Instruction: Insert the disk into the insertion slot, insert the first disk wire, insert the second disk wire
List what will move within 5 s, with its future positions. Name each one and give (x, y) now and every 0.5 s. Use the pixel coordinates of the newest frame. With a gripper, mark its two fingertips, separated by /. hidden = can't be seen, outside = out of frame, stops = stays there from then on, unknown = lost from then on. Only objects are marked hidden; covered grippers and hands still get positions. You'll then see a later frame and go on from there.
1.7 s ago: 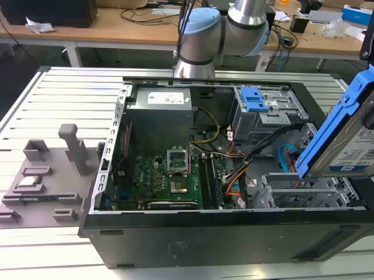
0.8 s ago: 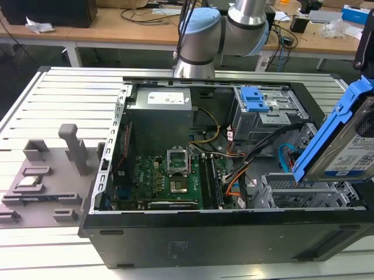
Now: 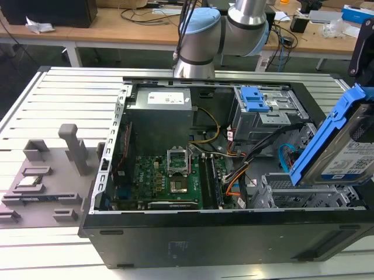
hard disk in blue caddy: (360, 139) (352, 140) (344, 142) (336, 143) (329, 146) (325, 150) (321, 154) (317, 160) (313, 165) (307, 174) (292, 194)
black two-finger gripper: (358, 138)/(355, 130) (350, 140)/(346, 132) (341, 142)/(338, 134) (332, 143)/(329, 136) (325, 146)/(322, 138) (321, 150)/(318, 143) (318, 155)/(315, 147) (314, 160)/(311, 152) (310, 166)/(307, 158) (307, 171)/(303, 162) (307, 173)/(298, 158)

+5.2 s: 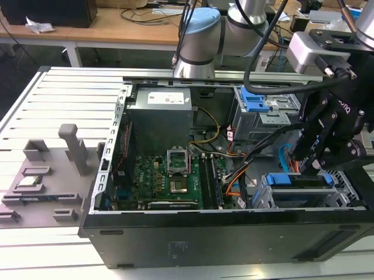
black two-finger gripper: (307, 174)/(296, 157) (305, 170)/(297, 158) (303, 166)/(299, 160) (306, 165)/(303, 161) (312, 164)/(309, 160) (311, 152)/(308, 149) (311, 151)/(306, 143) (310, 155)/(303, 145) (307, 156)/(301, 148) (306, 156)/(302, 150) (307, 157)/(303, 153)

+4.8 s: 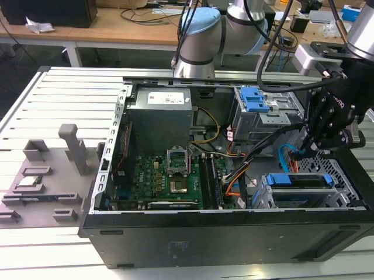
multicolored disk power wire: (294, 162) (295, 162) (298, 165) (302, 168) stops
black two-finger gripper: (306, 156)/(303, 151) (308, 160)/(304, 155) (311, 166)/(307, 162) (314, 176)/(310, 171) (314, 176)/(310, 172) (314, 177)/(310, 172) stops

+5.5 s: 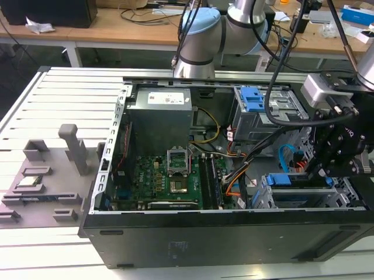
black two-finger gripper: (312, 181)/(309, 177) (320, 169)/(316, 164) (323, 163)/(320, 158) (325, 160)/(321, 156) (323, 161)/(318, 153) (321, 161)/(315, 151) (319, 161)/(312, 148) (317, 161)/(308, 147) (312, 162)/(303, 148) (306, 162)/(298, 149) (301, 163)/(294, 150)

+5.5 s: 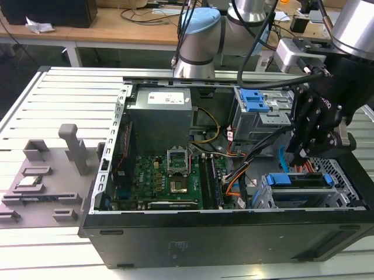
black two-finger gripper: (296, 163)/(289, 150) (296, 165)/(290, 156) (296, 166)/(292, 161) (297, 169)/(293, 164) (298, 173)/(295, 168) (300, 176)/(296, 171) (301, 177)/(297, 172) (301, 177)/(298, 173) (300, 179)/(297, 174) (303, 173)/(299, 169) (307, 166)/(304, 162)

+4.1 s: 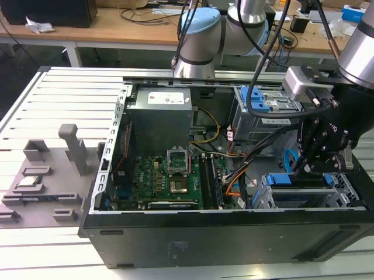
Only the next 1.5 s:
black two-finger gripper: (300, 179)/(296, 174) (304, 172)/(300, 167) (308, 165)/(304, 160) (312, 158)/(308, 153)

